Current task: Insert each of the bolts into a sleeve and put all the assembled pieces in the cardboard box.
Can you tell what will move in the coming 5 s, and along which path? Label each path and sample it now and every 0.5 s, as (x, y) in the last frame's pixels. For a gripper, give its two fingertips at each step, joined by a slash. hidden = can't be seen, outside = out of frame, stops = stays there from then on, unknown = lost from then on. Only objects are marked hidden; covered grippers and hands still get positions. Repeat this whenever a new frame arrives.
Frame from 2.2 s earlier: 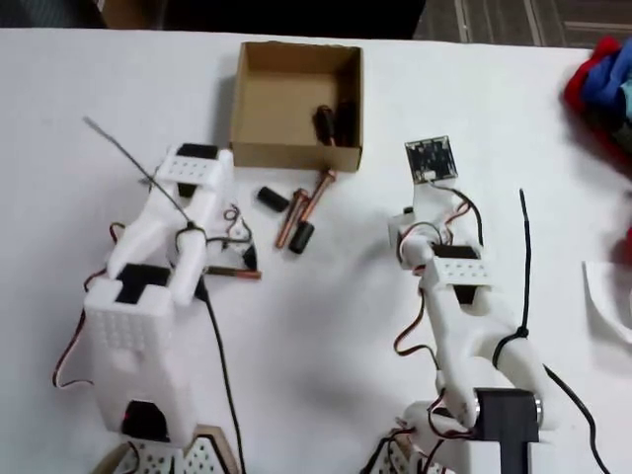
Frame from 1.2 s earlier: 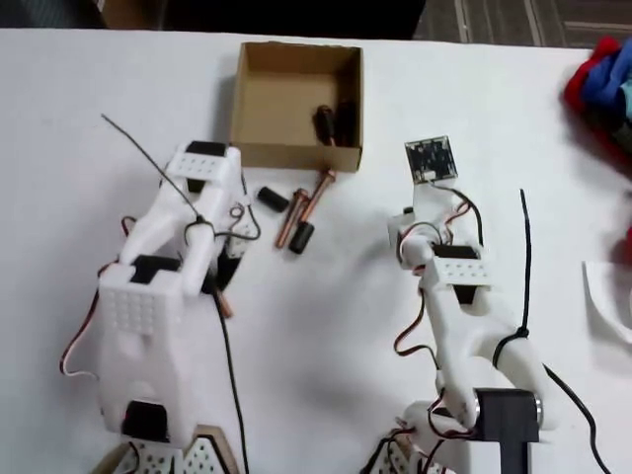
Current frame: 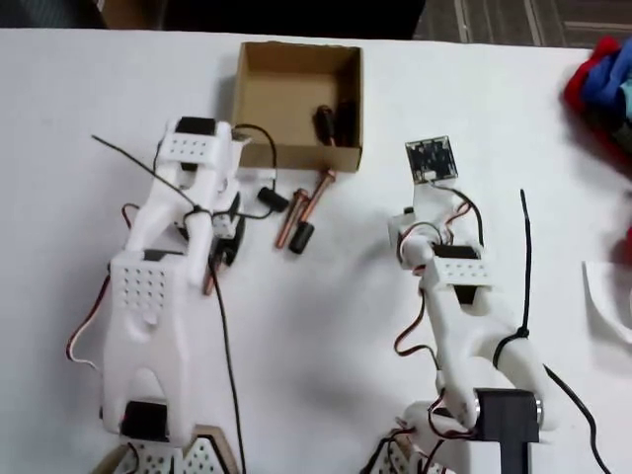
copper bolt: (215, 265) (215, 265) (216, 258) (220, 237) (229, 193) (238, 162) (239, 160) (243, 162) (267, 141) (303, 142) (342, 149)
black sleeve: hidden hidden hidden hidden hidden hidden (376, 209) (372, 195) (355, 200) (349, 201) (349, 201)
left gripper: (196, 255)/(228, 265) (201, 257)/(232, 261) (208, 249)/(228, 252) (215, 224)/(229, 227) (223, 175)/(238, 176) (231, 140)/(246, 140) (229, 132)/(245, 133) (230, 132)/(247, 134) (257, 125)/(274, 129) (295, 134)/(312, 138) (336, 142)/(352, 149)
right gripper: (407, 213)/(424, 211) (407, 213)/(424, 211) (407, 213)/(424, 211) (407, 213)/(424, 211) (407, 213)/(424, 211) (391, 217)/(408, 214) (367, 212)/(385, 207) (362, 198)/(381, 193) (345, 202)/(364, 198) (339, 203)/(357, 199) (339, 203)/(357, 199)

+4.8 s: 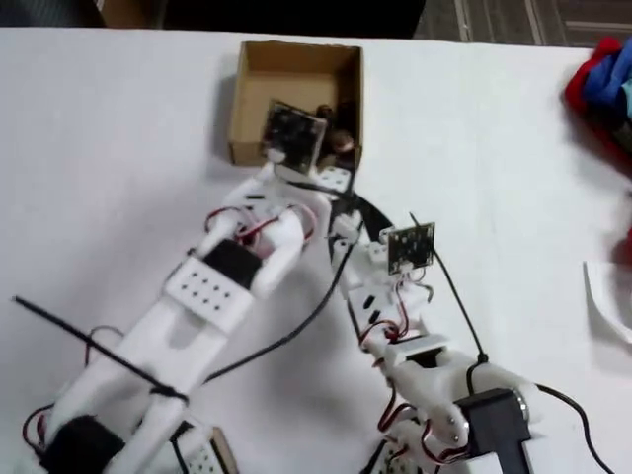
copper bolt: (340, 151) (347, 146) (357, 157) (356, 166) (351, 175) (353, 183) (357, 189) (354, 188) (362, 199) (376, 193) hidden
black sleeve: (349, 201) (349, 201) hidden hidden hidden hidden (357, 201) (353, 201) (361, 207) (376, 199) hidden
left gripper: (333, 144)/(350, 150) (340, 139)/(357, 146) (351, 151)/(367, 159) (350, 161)/(366, 169) (345, 170)/(360, 178) (342, 175)/(362, 189) (339, 175)/(367, 198) (333, 172)/(364, 197) (265, 150)/(299, 166) (201, 175)/(241, 182) (174, 196)/(215, 199)
right gripper: (339, 203)/(357, 199) (339, 203)/(357, 199) (339, 203)/(358, 199) (340, 203)/(358, 199) (340, 203)/(358, 199) (342, 203)/(361, 199) (346, 203)/(365, 199) (343, 203)/(362, 198) (351, 206)/(371, 203) (366, 198)/(386, 196) (358, 167)/(377, 165)

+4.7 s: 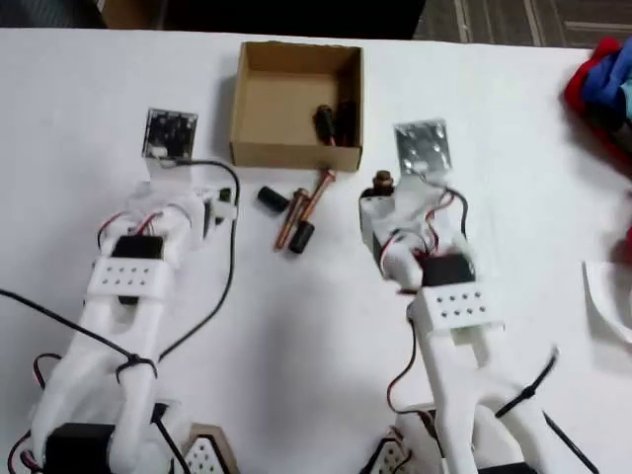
copper bolt: (382, 188) hidden hidden (306, 113) (308, 125) hidden hidden hidden (313, 136) stops
black sleeve: (382, 195) hidden hidden hidden hidden hidden hidden hidden (310, 129) stops
left gripper: (178, 191)/(220, 194) (171, 200)/(211, 202) (165, 209)/(202, 211) (170, 211)/(206, 214) (170, 211)/(206, 214) (163, 211)/(200, 213) (156, 211)/(194, 211) (126, 215)/(164, 209) (86, 220)/(123, 208) stops
right gripper: (372, 194)/(392, 192) (349, 150)/(367, 147) (325, 107)/(343, 103) (298, 116)/(315, 110) (298, 125)/(315, 119) (294, 126)/(314, 120) (290, 128)/(313, 120) (277, 138)/(302, 129) (264, 180)/(287, 169) (265, 200)/(290, 188) (264, 204)/(289, 191)

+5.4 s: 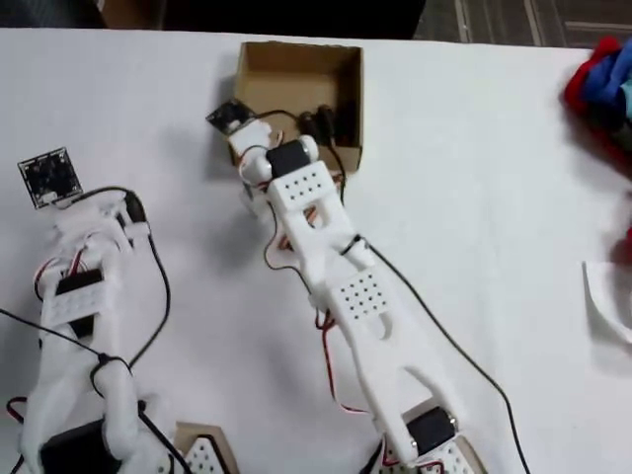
black sleeve: hidden hidden hidden hidden hidden hidden (399, 149) (439, 191) (455, 208) stops
left gripper: (87, 218)/(123, 206) (87, 218)/(123, 206) (87, 218)/(123, 206) (87, 218)/(123, 206) (117, 214)/(154, 208) (151, 206)/(188, 205) (183, 199)/(219, 203) (251, 203)/(280, 211) (282, 202)/(307, 211) (287, 198)/(306, 205) (286, 186)/(300, 192)
right gripper: (263, 204)/(286, 192) (264, 204)/(285, 192) (266, 203)/(283, 193) (271, 175)/(287, 167) (286, 122)/(305, 115) (331, 123)/(351, 117) (387, 156)/(409, 151) (427, 195)/(449, 194) (443, 210)/(465, 211) stops

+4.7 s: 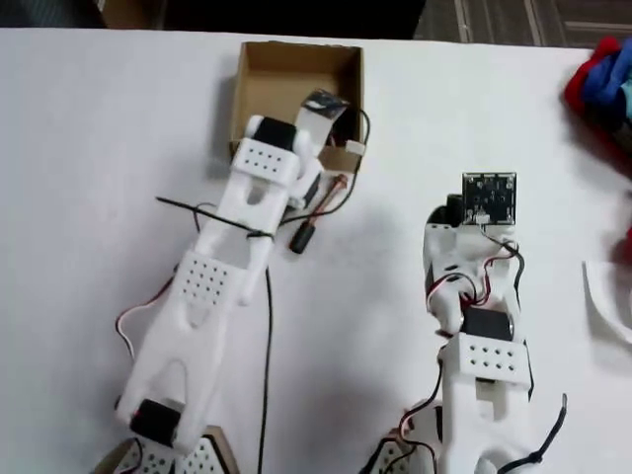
copper bolt: hidden hidden hidden (256, 151) hidden hidden hidden (279, 137) (336, 132) (368, 125) (379, 132)
black sleeve: (455, 208) (455, 208) (452, 206) (439, 205) (428, 200) (404, 200) (390, 197) (390, 191) (375, 195) (387, 191) (381, 193)
left gripper: (288, 196)/(302, 201) (284, 180)/(298, 186) (275, 134)/(289, 140) (258, 126)/(274, 132) (244, 133)/(260, 139) (229, 141)/(245, 147) (232, 140)/(248, 146) (270, 127)/(287, 133) (328, 123)/(345, 129) (361, 117)/(378, 123) (373, 122)/(391, 130)
right gripper: (443, 210)/(465, 211) (443, 210)/(465, 211) (440, 207)/(462, 208) (427, 206)/(449, 207) (417, 202)/(437, 201) (393, 203)/(413, 200) (379, 200)/(400, 197) (379, 192)/(401, 190) (364, 196)/(385, 193) (377, 193)/(398, 190) (371, 194)/(392, 191)

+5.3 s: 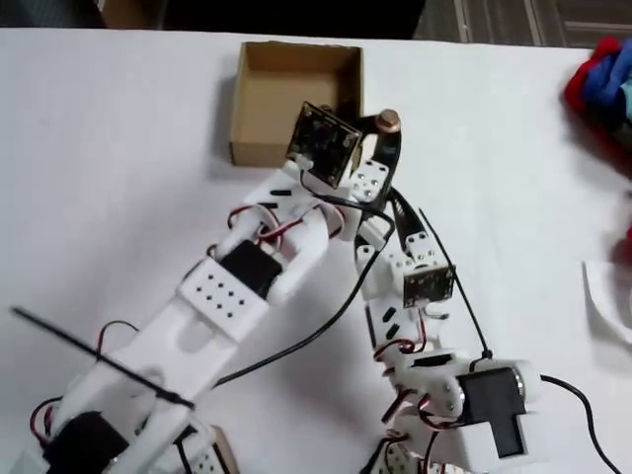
copper bolt: (383, 132) (384, 137) (380, 164) (385, 175) (387, 185) (381, 187) (375, 190) (365, 163) (352, 116) (314, 92) (300, 105)
black sleeve: (382, 193) hidden hidden hidden (385, 195) (379, 197) (374, 200) (364, 170) (352, 118) (312, 86) (298, 100)
left gripper: (377, 122)/(395, 131) (378, 128)/(396, 136) (373, 157)/(391, 165) (367, 161)/(391, 180) (346, 164)/(376, 189) (271, 162)/(302, 177) (196, 160)/(228, 166) (166, 172)/(199, 174) (166, 194)/(200, 196) (166, 199)/(200, 201) (166, 199)/(200, 201)
right gripper: (372, 194)/(393, 191) (373, 194)/(394, 191) (373, 194)/(394, 191) (375, 194)/(396, 191) (376, 195)/(397, 192) (370, 196)/(391, 193) (364, 197)/(385, 195) (355, 168)/(375, 165) (343, 118)/(362, 114) (304, 90)/(322, 86) (291, 103)/(308, 99)

